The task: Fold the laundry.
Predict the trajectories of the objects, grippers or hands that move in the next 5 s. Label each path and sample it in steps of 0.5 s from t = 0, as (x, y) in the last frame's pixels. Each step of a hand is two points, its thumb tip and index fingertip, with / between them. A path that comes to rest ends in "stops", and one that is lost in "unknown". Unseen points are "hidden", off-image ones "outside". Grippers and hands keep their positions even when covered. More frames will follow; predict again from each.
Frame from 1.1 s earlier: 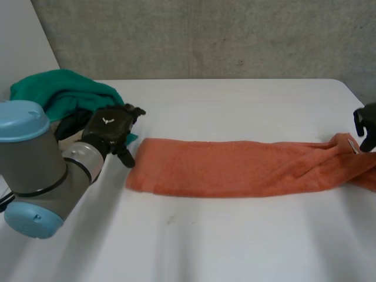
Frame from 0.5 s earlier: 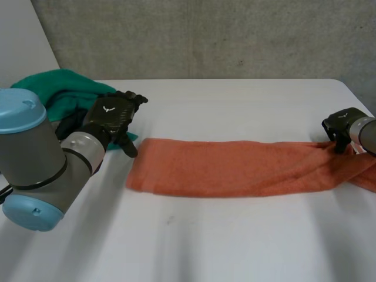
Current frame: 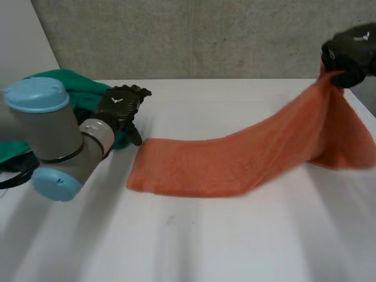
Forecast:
orange towel: (264, 148) (258, 97) (226, 63) (216, 147) (214, 148) (213, 149) (207, 153) (211, 142) (224, 96) (232, 78) (232, 112)
left robot hand: (139, 143)/(150, 93) (192, 152)/(196, 121) (134, 40)/(137, 27) (130, 173)/(145, 125) (118, 168)/(129, 137) (116, 178)/(125, 164) (101, 179)/(113, 163) (102, 149)/(112, 135) (92, 67)/(101, 56) (98, 56)/(105, 45) (112, 138)/(121, 123)
right robot hand: (336, 82)/(329, 68) outside (335, 38)/(334, 22) (318, 163)/(299, 122) (324, 153)/(311, 128) (327, 161)/(316, 148) (330, 168)/(310, 140) (312, 157)/(303, 144) outside outside (364, 122)/(360, 110)

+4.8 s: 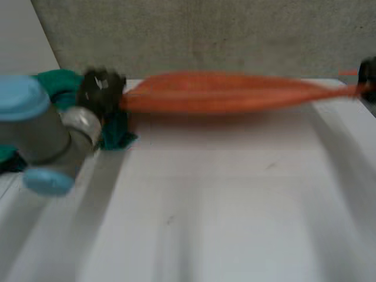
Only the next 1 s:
orange towel: (232, 93) (232, 141) (234, 187)
left robot hand: (114, 112)/(122, 99) (110, 176)/(119, 160) (84, 240)/(104, 221)
right robot hand: (365, 96)/(361, 84) (363, 160)/(358, 149) (373, 189)/(369, 179)

